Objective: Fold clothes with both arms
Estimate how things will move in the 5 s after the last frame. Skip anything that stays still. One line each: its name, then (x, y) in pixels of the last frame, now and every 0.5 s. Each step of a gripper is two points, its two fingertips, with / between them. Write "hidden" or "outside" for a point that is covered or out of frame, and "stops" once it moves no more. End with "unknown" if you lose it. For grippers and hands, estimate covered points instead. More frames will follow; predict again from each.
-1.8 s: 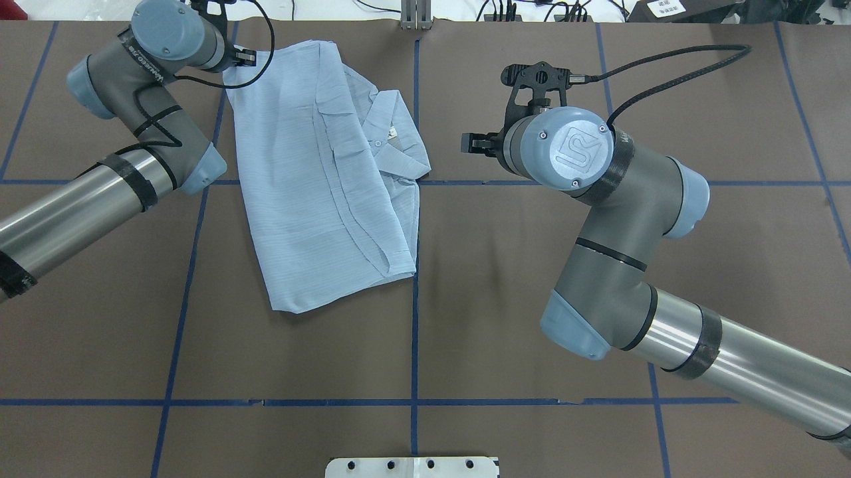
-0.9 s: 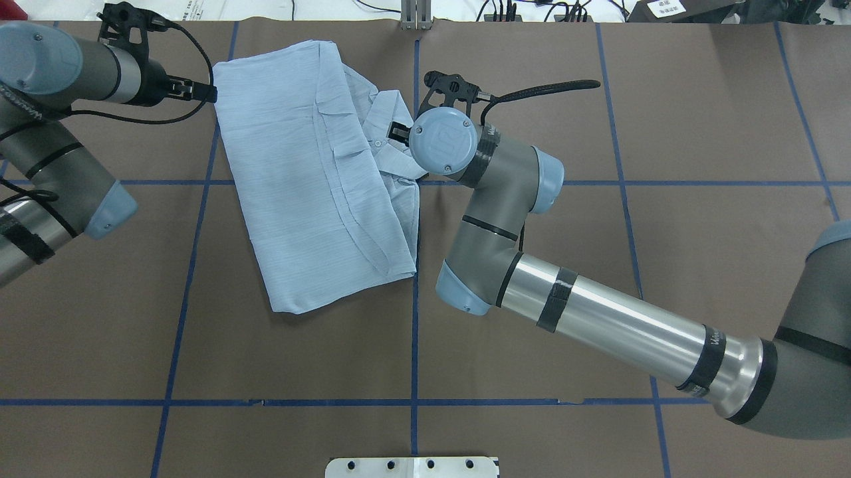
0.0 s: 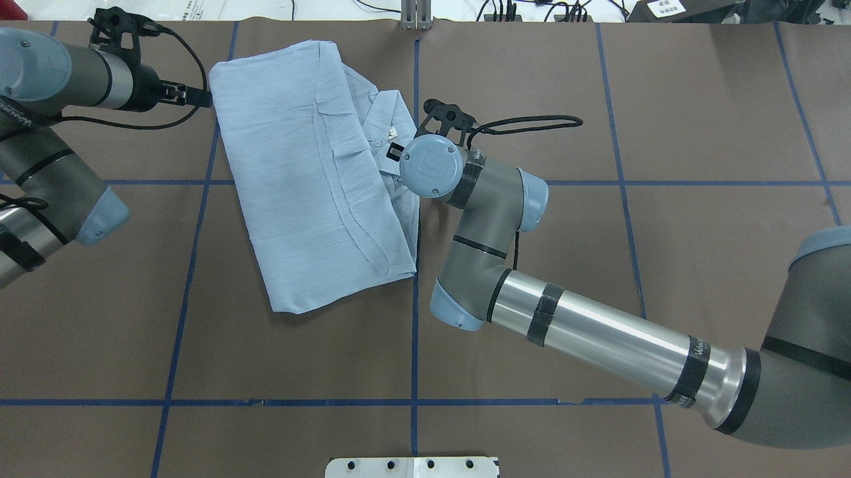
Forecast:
light blue shirt: (320, 174) (320, 174) (320, 174) (337, 181) (363, 193) (388, 204) (396, 207) stops
robot's left gripper: (165, 93)/(210, 101) (164, 93)/(209, 101) (163, 94)/(208, 102) (161, 95)/(207, 104) (161, 96)/(206, 104) (162, 96)/(207, 104) (163, 97)/(208, 105) (155, 119)/(198, 129) (127, 144)/(169, 156) (120, 149)/(163, 161) (120, 149)/(163, 161)
robot's right gripper: (410, 160)/(439, 173) (404, 160)/(431, 172) (400, 160)/(426, 172) (407, 161)/(409, 162) (436, 176)/(439, 177) (482, 214)/(486, 215) (468, 207)/(502, 216) (419, 199)/(471, 202) (381, 250)/(429, 236) (392, 281)/(436, 259) (404, 302)/(446, 278)

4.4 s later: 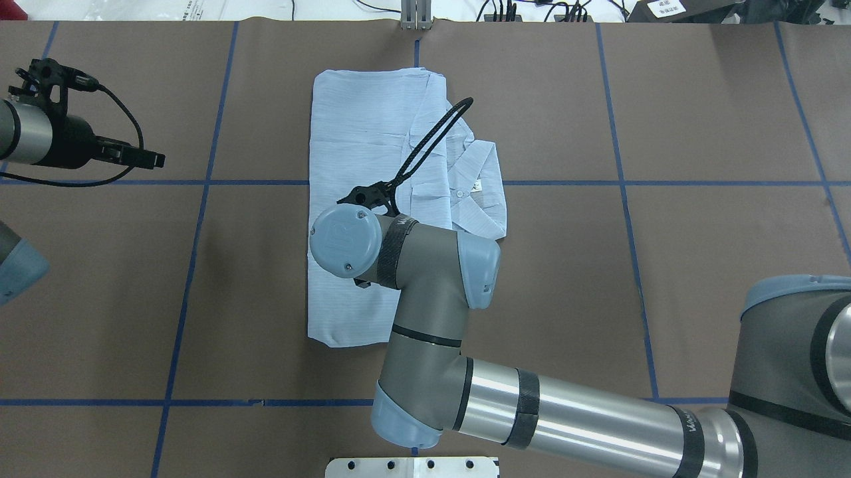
robot's right gripper: (387, 276)/(432, 255) (402, 299)/(445, 276) (408, 305)/(450, 281) (420, 308)/(463, 284) (438, 311)/(481, 286) (428, 307)/(460, 289) (435, 304)/(435, 303) (437, 298)/(437, 298) (477, 292)/(478, 292) (494, 306)/(496, 306) (477, 294)/(512, 295)

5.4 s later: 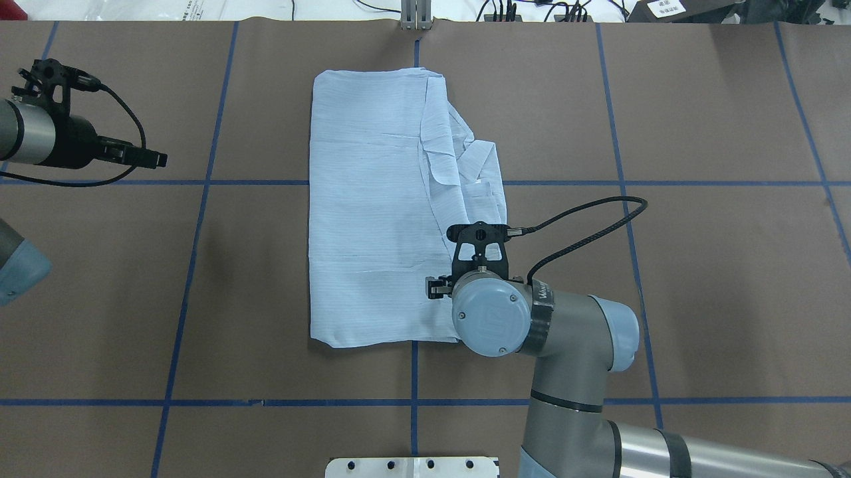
robot's right gripper: (446, 282)/(496, 281) (448, 289)/(495, 274) (459, 288)/(503, 267) (480, 265)/(523, 244) (508, 247)/(552, 227) (492, 247)/(540, 230) (444, 241)/(491, 227) (448, 254)/(493, 237) (463, 244)/(506, 225) (506, 220)/(549, 198) (529, 199)/(576, 181)

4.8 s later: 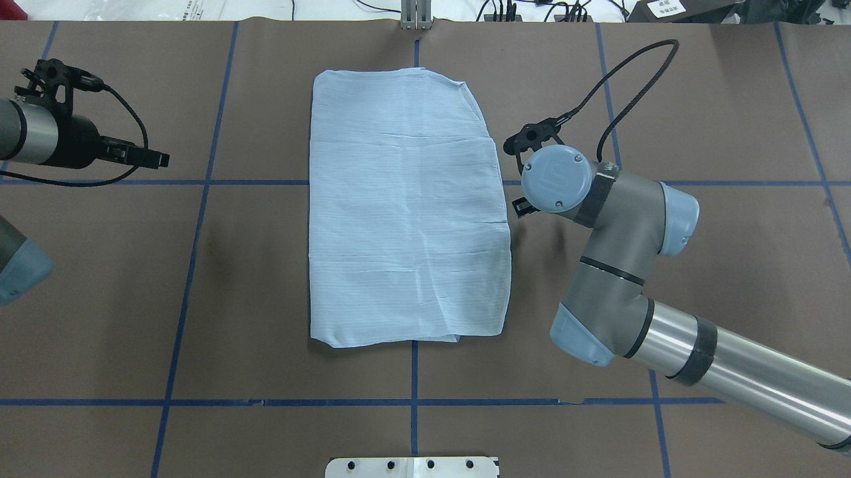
robot's left gripper: (125, 149)/(168, 161) (149, 153)/(192, 156) (225, 228)/(271, 222) (277, 285)/(325, 276) (290, 302)/(334, 295) (300, 319)/(340, 314) (304, 326)/(343, 321) (306, 328)/(341, 324) (311, 333)/(341, 330) (318, 337)/(342, 335) (330, 333)/(331, 333)
robot's right gripper: (532, 205)/(577, 185) (503, 189)/(553, 181) (490, 188)/(540, 194) (490, 190)/(540, 198) (490, 191)/(540, 198) (490, 191)/(540, 198) (490, 191)/(540, 198) (490, 191)/(540, 199) (490, 191)/(540, 199) (490, 192)/(539, 199) (484, 195)/(533, 205)

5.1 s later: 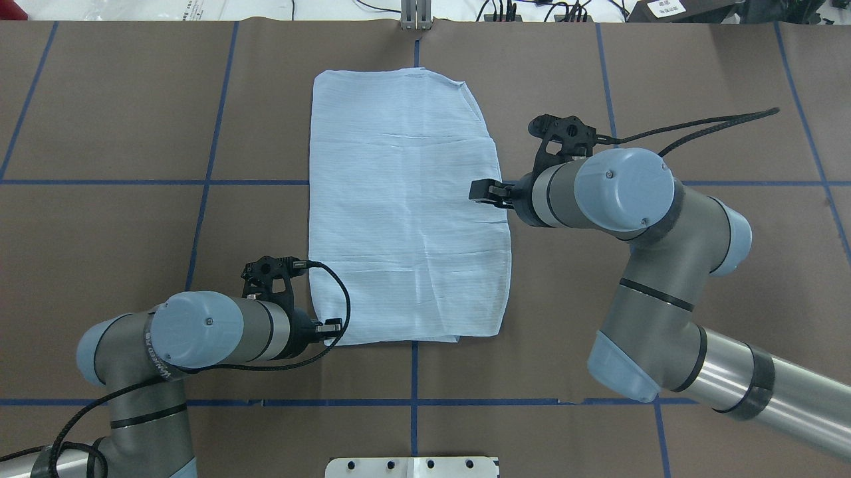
light blue shirt: (407, 208) (407, 208) (407, 208) (407, 208) (407, 208) (407, 208) (407, 208) (407, 208) (407, 208) (407, 210) (405, 239)
robot's right gripper: (478, 199)/(527, 211) (452, 255)/(496, 278) (437, 300)/(467, 328) (428, 315)/(455, 343) (428, 318)/(454, 347) (428, 319)/(455, 347) (428, 318)/(450, 343) (427, 319)/(441, 335) (431, 319)/(432, 320) (436, 314)/(437, 314) (446, 347)/(447, 348)

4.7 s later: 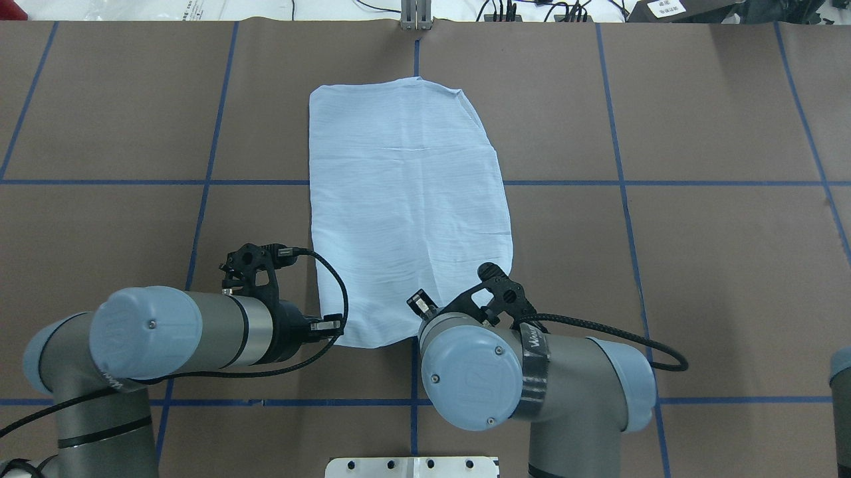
light blue shirt: (407, 212) (405, 253) (402, 244) (399, 224) (396, 204) (394, 198) stops
robot's left gripper: (336, 329)/(337, 329) (321, 357)/(322, 357) (322, 311)/(323, 310) (303, 198)/(304, 198) (305, 125)/(305, 125) (310, 121)/(311, 121) (306, 121)/(314, 120) (261, 113)/(300, 115) (236, 110)/(281, 113) stops
robot's right gripper: (439, 324)/(439, 325) (449, 349)/(449, 350) (431, 293)/(431, 293) (408, 204)/(409, 205) (395, 147)/(396, 147) (405, 133)/(406, 133) (392, 118)/(409, 126) (371, 107)/(418, 124) (384, 131)/(432, 140) (410, 157)/(456, 162) (413, 178)/(447, 180)

